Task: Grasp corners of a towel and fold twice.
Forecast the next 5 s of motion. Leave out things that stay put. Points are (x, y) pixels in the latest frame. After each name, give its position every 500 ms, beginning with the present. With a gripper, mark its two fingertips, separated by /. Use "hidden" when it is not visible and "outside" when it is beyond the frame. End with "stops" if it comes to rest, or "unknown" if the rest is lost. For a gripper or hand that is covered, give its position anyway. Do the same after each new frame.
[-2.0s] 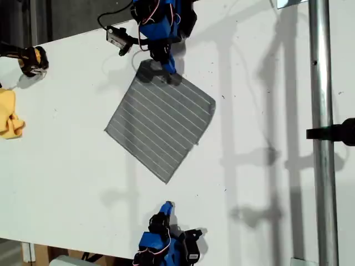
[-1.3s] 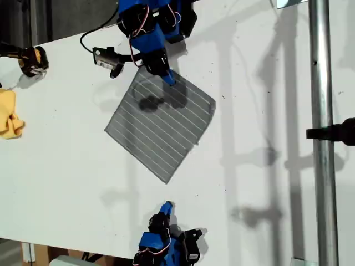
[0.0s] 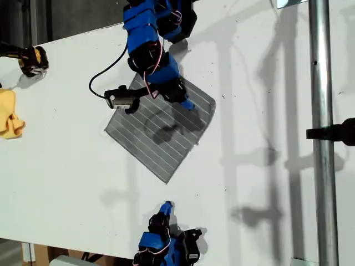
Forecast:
robot's left gripper: (169, 201)/(170, 202) (169, 201)/(170, 202) (169, 201)/(170, 202) (169, 201)/(170, 202) (169, 201)/(170, 202) (169, 201)/(170, 202) (167, 200)/(167, 200) (159, 197)/(159, 197) (153, 184)/(153, 184) (158, 172)/(158, 172) (160, 172)/(149, 180)
robot's right gripper: (184, 99)/(186, 106) (184, 96)/(192, 116) (194, 94)/(202, 112) (199, 93)/(203, 111) (202, 95)/(205, 111) (203, 96)/(204, 99) stops

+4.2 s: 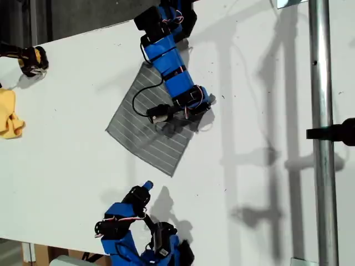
gray striped towel: (160, 117) (160, 117) (160, 117) (160, 117) (160, 117) (160, 117) (159, 118) (158, 119) (159, 120) (163, 126) (161, 126)
robot's left gripper: (152, 179)/(152, 179) (158, 172)/(158, 172) (160, 172)/(147, 182) (166, 171)/(156, 179) (168, 168)/(159, 176) (167, 167)/(159, 175) (167, 168)/(160, 174) (168, 167)/(167, 168) (169, 169)/(169, 169) (168, 177)/(168, 177) (158, 175)/(158, 175)
robot's right gripper: (203, 98)/(203, 98) (203, 98)/(203, 98) (203, 98)/(203, 98) (203, 98)/(203, 98) (203, 97)/(203, 97) (203, 97)/(203, 97) (202, 95)/(202, 95) (201, 95)/(201, 96) (200, 99)/(200, 99) (205, 109)/(205, 109) (193, 104)/(193, 104)

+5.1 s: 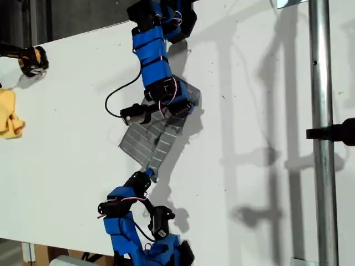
gray striped towel: (160, 125) (156, 120) (150, 115) (144, 113) (147, 113) (149, 114) (150, 111) stops
robot's left gripper: (154, 171)/(154, 171) (137, 154)/(137, 154) (125, 144)/(125, 144) (117, 140)/(117, 140) (128, 145)/(128, 146) (138, 155)/(138, 155) (137, 158)/(136, 159) (134, 164)/(129, 172) (122, 167)/(117, 177) (131, 183)/(127, 190) (153, 199)/(152, 201)
robot's right gripper: (187, 100)/(187, 100) (164, 84)/(164, 84) (146, 74)/(146, 74) (136, 67)/(136, 68) (150, 72)/(150, 72) (163, 75)/(163, 75) (169, 72)/(169, 73) (167, 68)/(168, 77) (155, 64)/(156, 87) (162, 55)/(158, 78) (173, 47)/(167, 69)

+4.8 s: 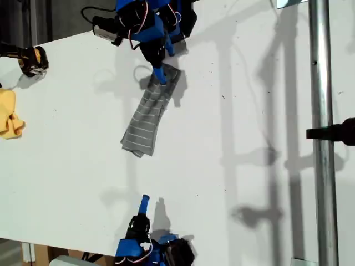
robot's left gripper: (145, 197)/(143, 200) (162, 192)/(161, 193) (168, 194)/(168, 196) (174, 201)/(174, 204) stops
robot's right gripper: (170, 48)/(165, 72) (174, 49)/(169, 71) (170, 55)/(167, 75) (170, 62)/(168, 80) (163, 67)/(163, 68) (170, 59)/(170, 60) (153, 99)/(153, 100) (148, 120)/(148, 120) (146, 123)/(145, 139) (118, 119)/(116, 128) (125, 83)/(124, 84)

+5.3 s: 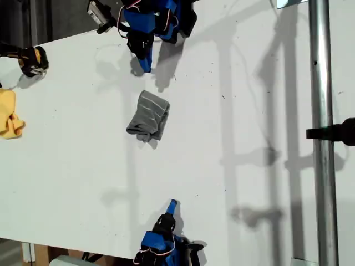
robot's right gripper: (148, 70)/(147, 70) (161, 68)/(159, 71) stops

